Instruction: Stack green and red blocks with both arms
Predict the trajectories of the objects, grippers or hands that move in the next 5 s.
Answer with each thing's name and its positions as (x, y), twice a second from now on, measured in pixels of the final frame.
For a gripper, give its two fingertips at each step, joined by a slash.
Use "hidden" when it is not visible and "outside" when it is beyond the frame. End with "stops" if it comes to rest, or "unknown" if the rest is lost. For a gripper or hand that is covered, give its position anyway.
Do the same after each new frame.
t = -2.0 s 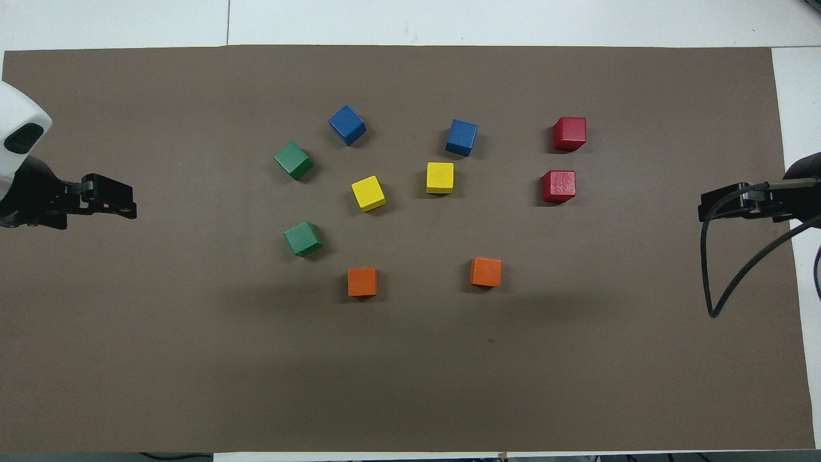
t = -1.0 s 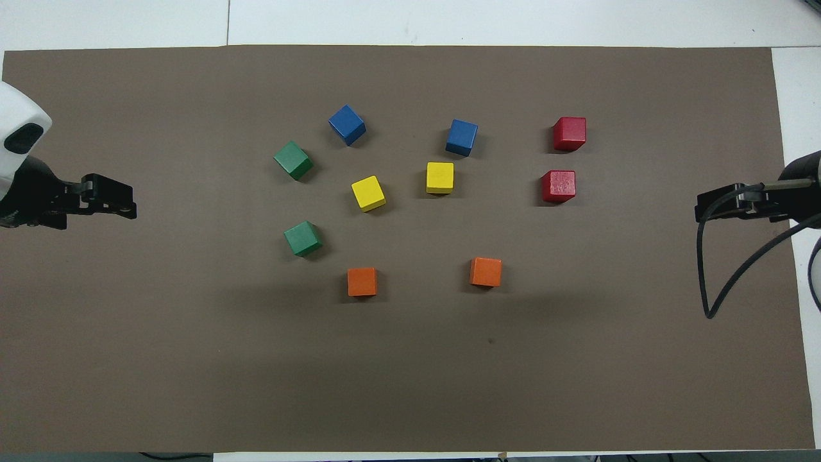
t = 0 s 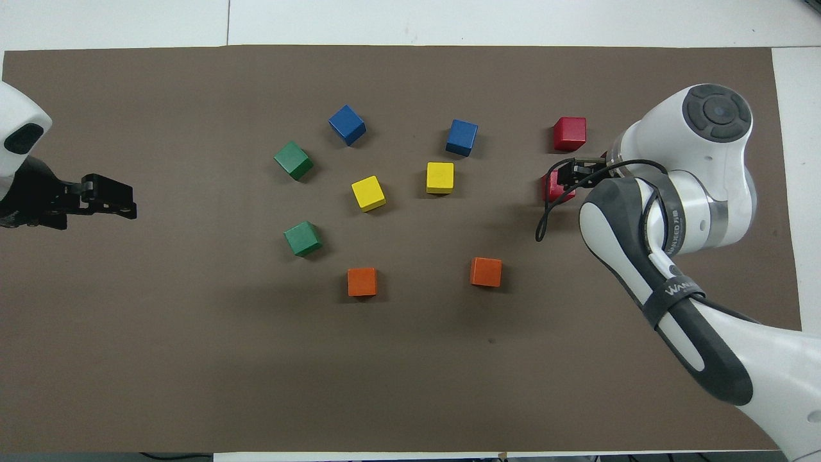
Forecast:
green block: (303, 239) (303, 239) (303, 239) (303, 239) (303, 239) (268, 226) (212, 205) (160, 202) stops
red block: (558, 186) (558, 186) (558, 186) (558, 186) (596, 185) (633, 188) (653, 194) (653, 195) hidden hidden (653, 195)
robot's left gripper: (128, 210)/(62, 220) (154, 194)/(89, 208) (296, 194)/(247, 212) (315, 216)/(271, 231) (321, 220)/(280, 237) (307, 224)/(283, 234) (167, 190)/(139, 193) (176, 193)/(149, 194) (177, 200)/(152, 201) (177, 165)/(131, 173) (278, 134)/(236, 155)
robot's right gripper: (617, 191)/(569, 185) (603, 187)/(557, 182) (588, 187)/(543, 181) (579, 190)/(545, 186) (596, 191)/(570, 188) (672, 192)/(644, 191) (665, 199)/(639, 198) (674, 196)/(636, 194) (679, 161)/(629, 159) (613, 133)/(566, 130) (599, 126)/(554, 121)

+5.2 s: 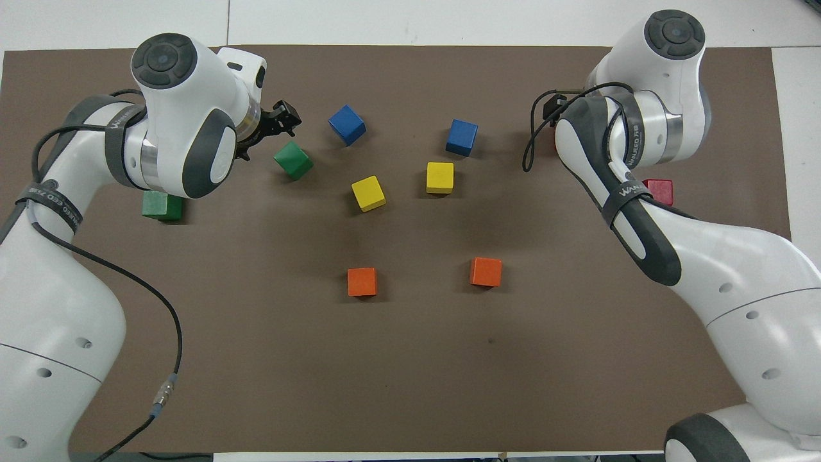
green block: (294, 160) (294, 160) (294, 160) (294, 161) (294, 163) (276, 166) (202, 183) (140, 197) stops
red block: hidden hidden hidden hidden hidden (636, 156) (654, 172) (668, 187) stops
robot's left gripper: (287, 130)/(246, 153) (293, 124)/(255, 150) (302, 136)/(267, 162) (304, 138)/(270, 165) (305, 147)/(278, 169) (272, 143)/(248, 156) (157, 174)/(128, 173) (159, 190)/(132, 190) (158, 191)/(131, 191) (162, 191)/(135, 191) (168, 191)/(120, 190)
robot's right gripper: (601, 127)/(556, 122) (598, 126)/(554, 121) (593, 137)/(550, 132) (583, 141)/(558, 139) (624, 144)/(597, 142) (672, 181)/(645, 181) (680, 186)/(652, 186) (677, 185)/(650, 184) (674, 190)/(648, 189) (686, 190)/(644, 188) (705, 178)/(655, 176)

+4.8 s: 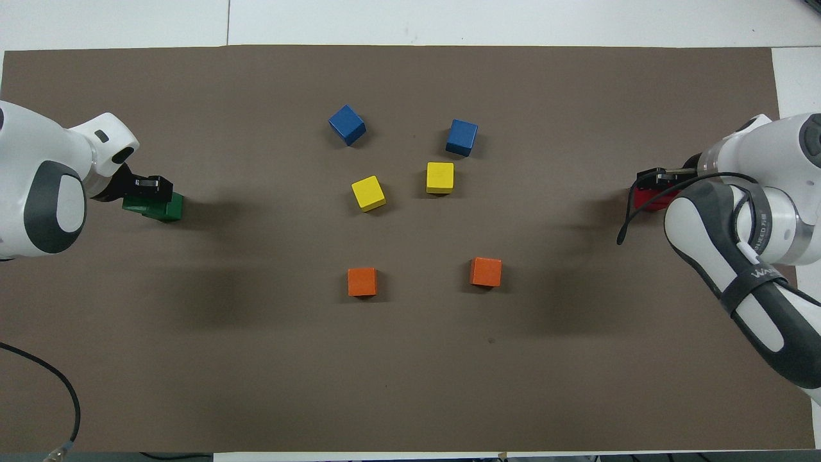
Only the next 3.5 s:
robot's left gripper: (166, 194)/(131, 194) (145, 181)/(92, 181) (124, 177)/(60, 179) (134, 182)/(69, 185) (134, 207)/(66, 208) (121, 206)/(54, 211) (110, 205)/(43, 213) (111, 205)/(43, 212)
robot's right gripper: (693, 185)/(645, 183) (745, 177)/(685, 176) (781, 209)/(713, 210) (795, 216)/(724, 217) stops

